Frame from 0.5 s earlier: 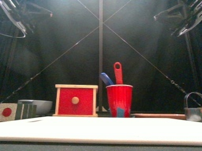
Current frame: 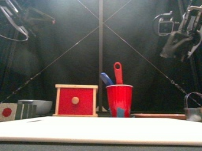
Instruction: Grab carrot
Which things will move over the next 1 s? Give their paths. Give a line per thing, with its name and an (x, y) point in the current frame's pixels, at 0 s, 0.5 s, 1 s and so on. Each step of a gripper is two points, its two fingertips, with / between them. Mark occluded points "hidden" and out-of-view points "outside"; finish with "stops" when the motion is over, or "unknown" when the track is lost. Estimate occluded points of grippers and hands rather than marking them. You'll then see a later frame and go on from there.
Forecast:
right gripper: (162, 56)/(182, 61) (194, 57)/(201, 58) outside

